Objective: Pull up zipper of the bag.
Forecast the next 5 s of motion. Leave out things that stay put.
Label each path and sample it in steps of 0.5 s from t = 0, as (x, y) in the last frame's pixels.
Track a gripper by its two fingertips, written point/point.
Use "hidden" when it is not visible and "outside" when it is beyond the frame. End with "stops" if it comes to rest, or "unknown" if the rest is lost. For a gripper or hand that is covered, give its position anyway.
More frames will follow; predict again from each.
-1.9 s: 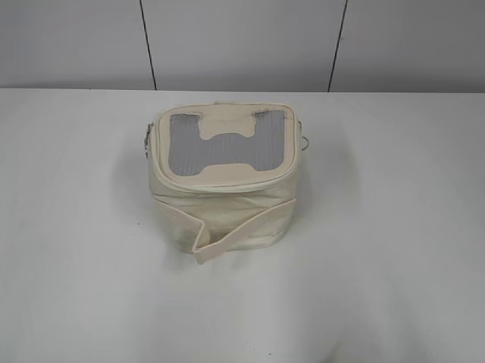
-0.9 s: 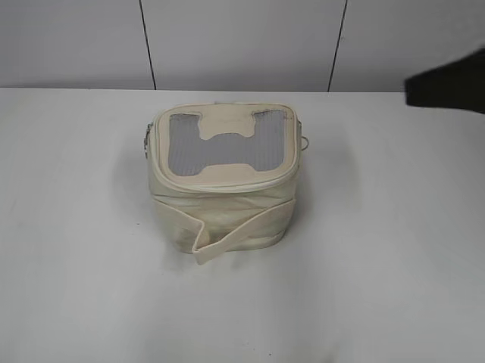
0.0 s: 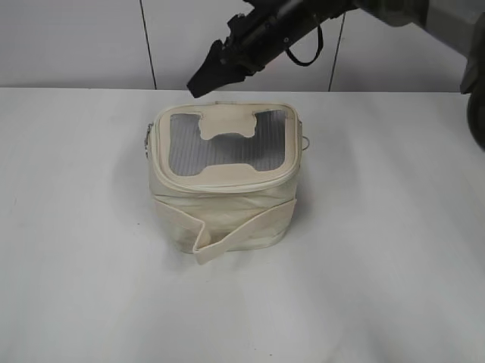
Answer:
metal ring zipper pull: (147, 141) (147, 141) (144, 141) (143, 141) (143, 141) (145, 141) (146, 141) (146, 141) (145, 141) (146, 137) (129, 149)
robot's left gripper: outside outside (17, 142)/(30, 146) (95, 145)/(105, 161) (125, 136)/(134, 161) (146, 143)/(153, 167) (153, 153)/(155, 161) (150, 153)/(150, 153) (149, 148)/(152, 166) (152, 151)/(152, 151) (129, 155)/(129, 155)
robot's right gripper: (190, 91)/(201, 86) (187, 112)/(197, 107) (192, 113)/(194, 112) stops

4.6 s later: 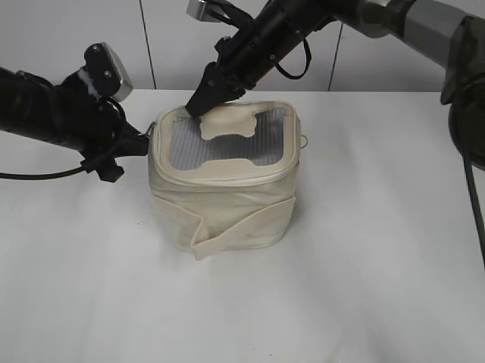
metal ring zipper pull: (146, 136) (128, 153) (181, 182) (233, 209) (230, 209) (227, 209) (228, 209) stops
metal ring zipper pull: (302, 138) (302, 138) (301, 137) (300, 135) (300, 135) (300, 135) (300, 135) hidden hidden hidden (304, 148)
robot's left gripper: (151, 148)/(151, 148) (123, 165)/(123, 165) (178, 219)/(178, 219) (239, 230)/(243, 236) (108, 142)/(124, 158) (216, 74)/(224, 84) (233, 110)/(241, 120) (233, 119)/(234, 120) stops
robot's right gripper: (191, 113)/(193, 112) (190, 112)/(191, 111) (187, 110)/(188, 110) (188, 108)/(198, 108) (268, 46)/(285, 52) (343, 107)/(355, 102) (332, 123)/(345, 117) (312, 147)/(322, 134) (284, 145)/(295, 128) (274, 140)/(277, 137) (296, 163)/(296, 163)

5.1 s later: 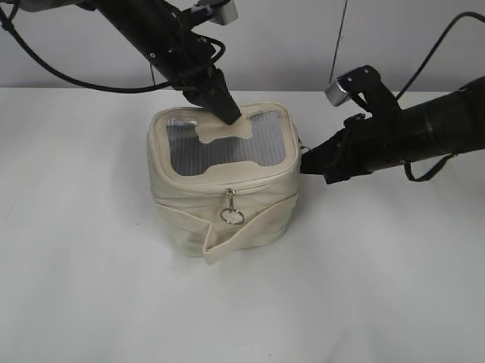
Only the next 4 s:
metal ring zipper pull: (232, 209) (232, 208) (215, 211) (222, 211) stops
metal ring zipper pull: (304, 148) (309, 183) (223, 212) (235, 215) stops
robot's left gripper: (233, 119)/(234, 120) (233, 118)/(235, 119) (247, 122)/(248, 123) (217, 71)/(227, 73) (123, 78)/(136, 81) outside stops
robot's right gripper: (299, 167)/(300, 167) (313, 201)/(314, 201) (211, 236)/(212, 235) (306, 209)/(335, 209) (398, 218)/(438, 218) outside outside stops

